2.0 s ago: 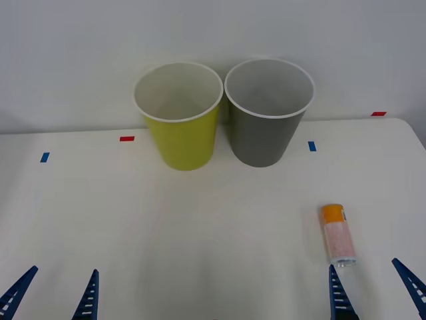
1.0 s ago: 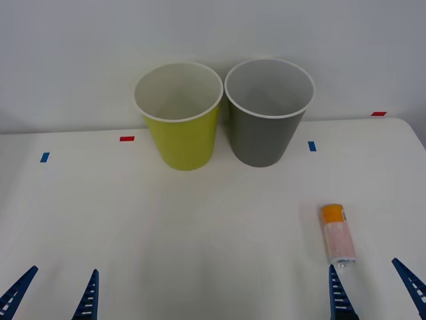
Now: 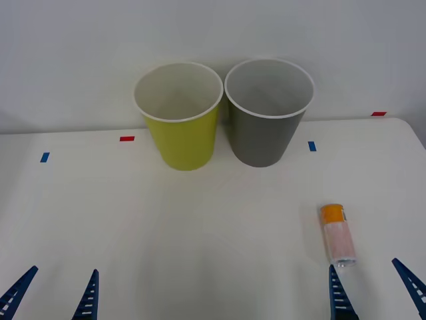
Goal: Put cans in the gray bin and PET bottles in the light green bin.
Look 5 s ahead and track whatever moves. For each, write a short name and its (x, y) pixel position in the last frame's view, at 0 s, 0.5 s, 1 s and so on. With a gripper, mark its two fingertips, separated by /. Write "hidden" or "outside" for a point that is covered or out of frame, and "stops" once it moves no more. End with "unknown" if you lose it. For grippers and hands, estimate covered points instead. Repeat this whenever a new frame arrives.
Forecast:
robot's right gripper: (334, 270)/(393, 263) (334, 266)/(392, 260) (340, 267)/(395, 264) (349, 243)/(401, 248) (351, 235)/(404, 242) (338, 235)/(389, 241) (340, 228)/(391, 235) (339, 221)/(386, 226) (328, 216)/(371, 220) (324, 214)/(366, 215) (313, 216)/(353, 215)

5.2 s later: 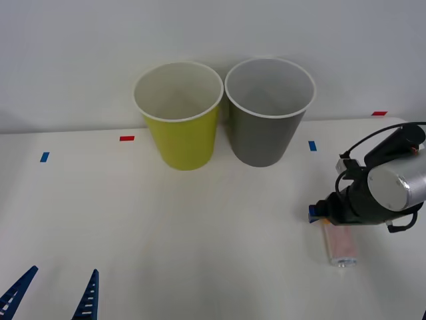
orange can with pink label: (338, 235) (338, 235) (338, 235) (338, 235) (339, 237) (343, 225) (348, 208) (349, 175) (346, 130) (320, 77) (296, 42)
robot's right gripper: (312, 220)/(352, 219) (312, 224)/(353, 223) (311, 229)/(351, 229) (319, 223)/(341, 223) (331, 224)/(332, 224) (333, 217)/(334, 217) (338, 195)/(339, 195) (345, 159)/(346, 159) (345, 106)/(346, 106) (318, 49)/(319, 49) (290, 13)/(292, 12)

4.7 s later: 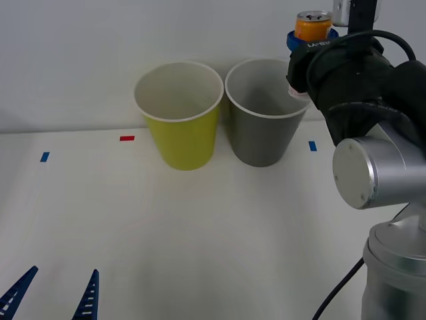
orange can with pink label: (307, 57) (291, 34) (287, 30) (290, 28) (294, 28) (293, 31) (267, 110) hidden hidden hidden hidden
robot's right gripper: (304, 32)/(306, 32) (288, 8)/(289, 7) (281, 5)/(282, 4) (285, 5)/(286, 5) (292, 3)/(293, 3) (289, 10)/(290, 10) (265, 12)/(301, 10) (252, 19)/(301, 14) (288, 35)/(344, 32) (323, 90)/(380, 87) (326, 114)/(382, 110)

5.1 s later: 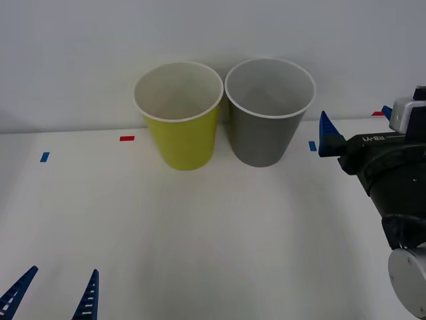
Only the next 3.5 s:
robot's right gripper: (325, 114)/(381, 110) (328, 134)/(386, 130) (336, 181)/(394, 178) (350, 224)/(410, 222) (342, 262)/(401, 258) (342, 271)/(402, 266) stops

